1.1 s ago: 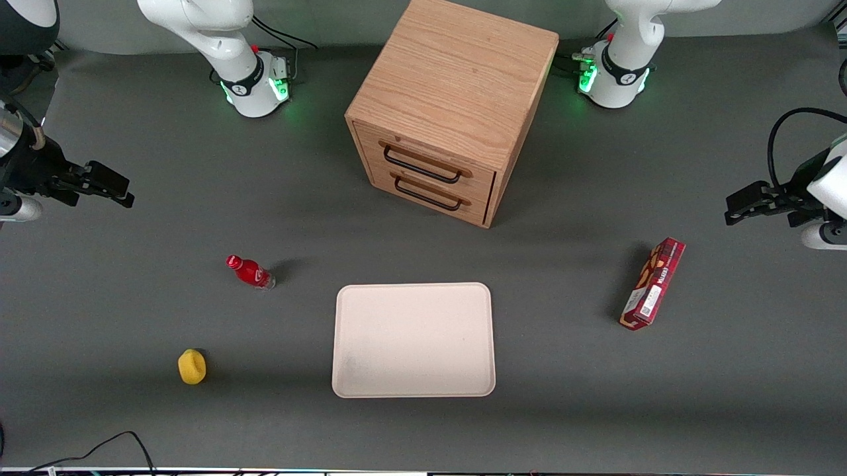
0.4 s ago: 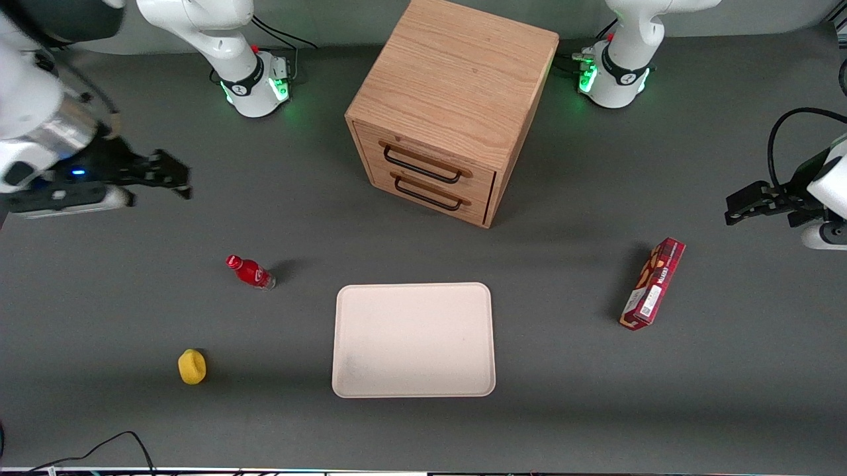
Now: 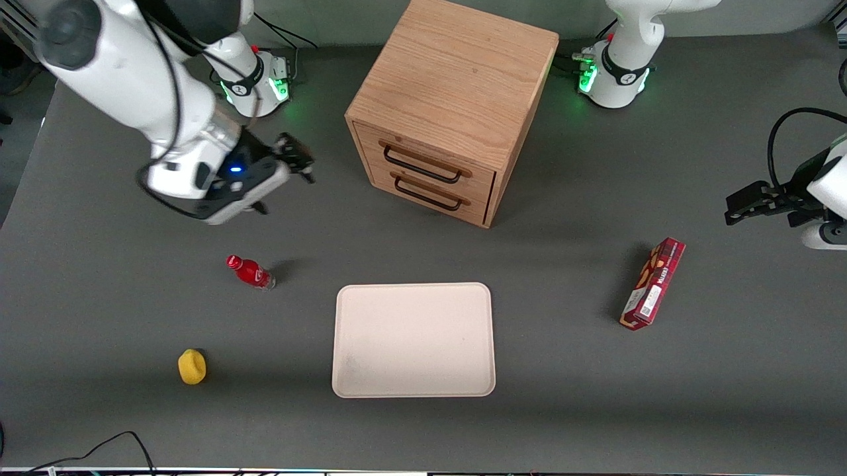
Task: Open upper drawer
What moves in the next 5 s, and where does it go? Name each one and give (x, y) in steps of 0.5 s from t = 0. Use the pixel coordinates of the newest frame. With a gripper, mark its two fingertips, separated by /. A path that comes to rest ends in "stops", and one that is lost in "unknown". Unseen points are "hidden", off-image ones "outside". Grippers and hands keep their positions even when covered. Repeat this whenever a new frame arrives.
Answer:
upper wooden drawer with black handle: (446, 112) (446, 112) (445, 114) (444, 116) (443, 119) (433, 142) (420, 171) (408, 193) (400, 210) stops
gripper: (264, 210)/(308, 182) (373, 210)/(396, 169) (400, 201)/(417, 161) (406, 206)/(422, 167) (409, 215)/(424, 177) (396, 240)/(411, 202) (368, 272)/(387, 234) (353, 294)/(374, 255) (338, 307)/(360, 268) (330, 316)/(352, 276) (320, 323)/(346, 283)

